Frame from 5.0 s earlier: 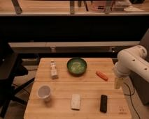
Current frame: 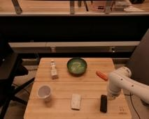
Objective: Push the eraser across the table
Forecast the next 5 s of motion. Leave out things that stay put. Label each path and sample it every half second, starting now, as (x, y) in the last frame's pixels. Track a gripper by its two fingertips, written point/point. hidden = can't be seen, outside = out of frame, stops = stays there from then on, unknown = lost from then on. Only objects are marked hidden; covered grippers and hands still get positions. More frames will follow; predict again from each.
robot's right gripper: (109, 98)/(109, 97) (106, 98)/(106, 97) (103, 98)/(103, 97) (101, 99)/(101, 98) (97, 100)/(97, 99) (99, 99)/(99, 98) (98, 101)/(98, 100) (99, 101)/(99, 100) (98, 102)/(98, 101) stops

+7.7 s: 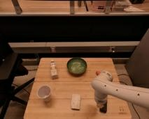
black eraser: (104, 104) (104, 104) (104, 104) (104, 104) (104, 104) (104, 103) (103, 103) (102, 103) (98, 102) (95, 101) (93, 101)
robot's right gripper: (99, 105)/(98, 104) (99, 105)/(99, 104) (99, 105)/(99, 104) (100, 105)/(100, 103) (108, 104)/(108, 103) (112, 105)/(112, 104) (111, 105)/(111, 104) (107, 101)/(107, 100) (104, 101)/(104, 100) (100, 99)/(100, 98) (99, 96)/(98, 95)

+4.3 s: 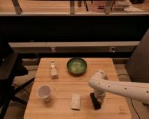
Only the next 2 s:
black eraser: (95, 101) (94, 101) (93, 101) stops
robot's right gripper: (101, 100)/(101, 99) (98, 97)/(98, 96) (96, 96)/(96, 95) (96, 95)/(96, 94) (94, 94)/(94, 93)

